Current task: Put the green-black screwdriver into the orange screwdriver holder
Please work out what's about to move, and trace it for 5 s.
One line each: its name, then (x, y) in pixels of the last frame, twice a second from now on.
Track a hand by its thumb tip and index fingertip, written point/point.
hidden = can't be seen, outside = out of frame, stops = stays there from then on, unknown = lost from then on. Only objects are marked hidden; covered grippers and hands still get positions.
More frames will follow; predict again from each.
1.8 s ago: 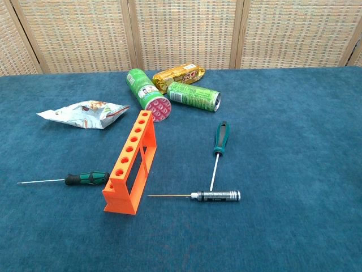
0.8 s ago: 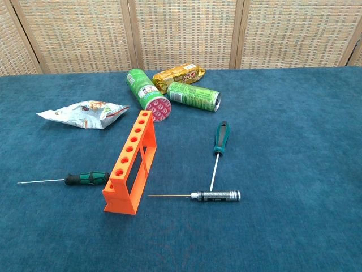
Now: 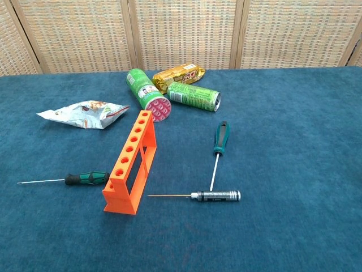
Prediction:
green-black screwdriver: (72, 180) (72, 180) (72, 180) (72, 180) (73, 178) (70, 162) (61, 119) (77, 89) (99, 69) (119, 60) (137, 58)
five-fingered robot hand: outside (57, 169)/(70, 140) (69, 177)/(80, 150) (81, 187)/(91, 163) (87, 187)/(92, 168) (85, 168)/(85, 153) (73, 124)/(69, 106) (89, 84)/(79, 64) (110, 60)/(99, 39) (130, 51)/(118, 31) (147, 49)/(136, 29)

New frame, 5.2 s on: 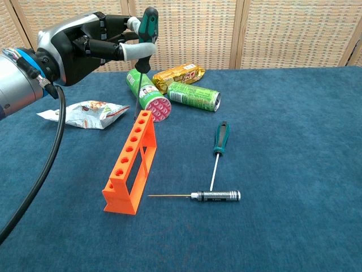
green-black screwdriver: (144, 58) (148, 67) (148, 76) (140, 87) (135, 105) (134, 119) (133, 128) stops
five-fingered robot hand: (154, 49)/(143, 29) (158, 58)/(147, 39) (158, 67)/(145, 48) (149, 78)/(137, 58) (140, 96)/(130, 75) (137, 112)/(128, 89) (136, 121)/(126, 98) (135, 118)/(127, 95) (134, 115)/(138, 94) (123, 84)/(131, 57) (63, 71)/(74, 32)

